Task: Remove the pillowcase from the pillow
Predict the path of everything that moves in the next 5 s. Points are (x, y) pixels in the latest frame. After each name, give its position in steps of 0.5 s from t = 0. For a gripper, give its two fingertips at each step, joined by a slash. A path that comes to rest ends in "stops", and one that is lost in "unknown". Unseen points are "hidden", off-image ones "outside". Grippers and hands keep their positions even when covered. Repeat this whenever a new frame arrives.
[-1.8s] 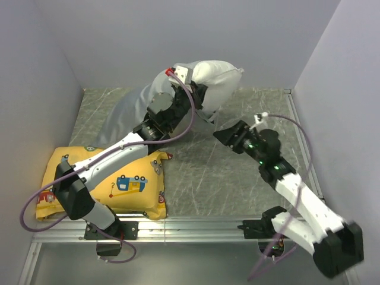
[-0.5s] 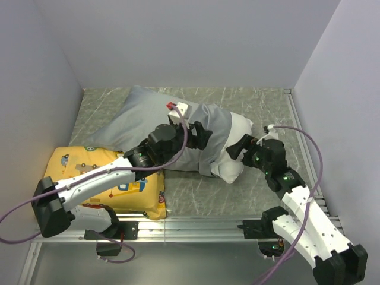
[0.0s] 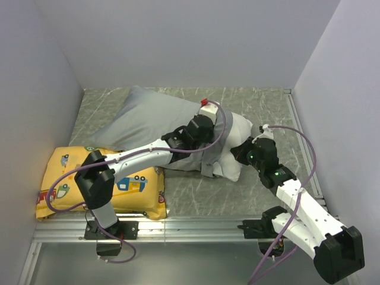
white pillow: (175, 134) (197, 131) (211, 127) (205, 125) (203, 123) (203, 123) (202, 126) (200, 128) (198, 123) (203, 120) (210, 121)
grey pillowcase: (162, 131) (170, 125) (175, 121) (174, 119) (174, 118) (174, 118) (164, 119) (155, 118) (159, 114) (165, 110) (172, 111)
robot's left gripper: (209, 127)/(213, 129) (171, 98)/(171, 98) (182, 109)/(193, 110) (178, 119)/(195, 122) (175, 152)/(191, 155) (181, 150)/(181, 150) (152, 106)/(152, 106) (155, 86)/(155, 86) (166, 95)/(169, 95) (175, 89)/(183, 87) (187, 94)/(201, 93)
robot's right gripper: (233, 150)/(233, 150) (256, 137)/(256, 137) (256, 137)/(268, 145) (234, 138)/(250, 140) (226, 150)/(244, 151) (229, 150)/(237, 151) (243, 120)/(243, 120) (241, 121)/(241, 121) (229, 102)/(244, 107) (212, 111)/(230, 112) (219, 137)/(232, 138)

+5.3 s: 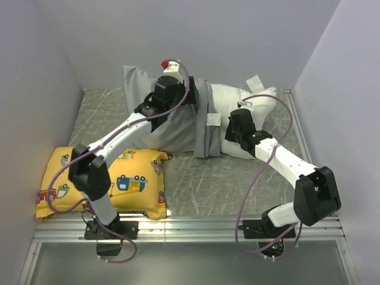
white pillow: (205, 120) (215, 122) (217, 122) (224, 124) (223, 126) (220, 126) (221, 126) (224, 129) (229, 132) (223, 139) (224, 130)
grey pillowcase: (170, 114) (176, 109) (178, 107) (181, 105) (179, 112) (176, 117) (177, 116) (172, 116) (171, 114) (176, 114) (163, 111)
robot's left gripper: (179, 92)/(198, 92) (164, 105)/(183, 106) (189, 130)/(205, 133) (185, 125)/(185, 125) (156, 117)/(156, 117) (165, 117)/(165, 117) (167, 113)/(169, 113) (174, 106)/(191, 106) (190, 133)/(200, 133) (156, 119)/(156, 119) (169, 114)/(169, 114)
robot's right gripper: (228, 133)/(228, 133) (229, 131)/(229, 131) (228, 131)/(228, 131) (234, 130)/(234, 130) (242, 125)/(244, 126) (213, 127)/(232, 126) (213, 135)/(213, 135) (216, 117)/(216, 117) (216, 120)/(216, 120) (225, 119)/(225, 119) (234, 109)/(234, 109)

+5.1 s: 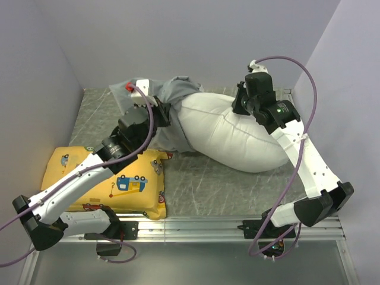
white pillow: (224, 129) (212, 132) (212, 130) (213, 129) (212, 126) (221, 130) (226, 132) (227, 132) (229, 130) (238, 123) (244, 127)
grey pillowcase: (161, 111) (156, 122) (159, 120) (162, 119) (165, 117) (168, 116) (169, 116) (169, 117) (170, 119) (178, 123) (184, 126)
robot's left gripper: (169, 104)/(169, 104) (181, 106)/(181, 106) (184, 101)/(185, 101) (182, 99)/(193, 99) (177, 107)/(195, 109) (184, 131)/(187, 131) (152, 126)/(152, 126) (165, 126)/(165, 126) (165, 124)/(165, 124) (161, 119)/(161, 119) (171, 113)/(184, 110)
robot's right gripper: (234, 104)/(235, 105) (219, 103)/(234, 105) (215, 104)/(235, 104) (208, 128)/(208, 128) (209, 124)/(209, 124) (217, 124)/(217, 124) (234, 122)/(234, 122) (208, 124)/(226, 123) (195, 134)/(197, 133) (221, 124)/(221, 124) (221, 124)/(221, 124)

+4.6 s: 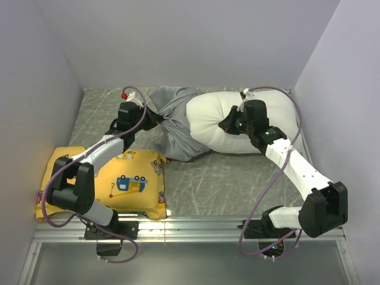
white pillow: (239, 122) (245, 128) (246, 127) (248, 132) (248, 136) (236, 135) (226, 131) (227, 121) (232, 127) (236, 132) (236, 132)
grey pillowcase: (180, 123) (185, 126) (188, 122) (185, 120) (181, 117) (173, 117) (173, 123) (178, 127) stops
robot's left gripper: (161, 118)/(161, 118) (173, 114)/(188, 112) (179, 137)/(198, 137) (175, 129)/(175, 129) (153, 126)/(153, 126) (153, 129)/(153, 129) (158, 129)/(158, 129) (163, 129)/(165, 128) (151, 122)/(162, 118) (142, 132)/(160, 130) (139, 142)/(158, 141)
robot's right gripper: (221, 124)/(221, 124) (221, 123)/(221, 123) (221, 119)/(221, 119) (226, 117)/(226, 117) (238, 116)/(238, 116) (238, 115)/(238, 115) (240, 109)/(240, 109) (223, 97)/(223, 97) (209, 110)/(219, 115) (222, 149)/(235, 154) (234, 156)/(250, 163)

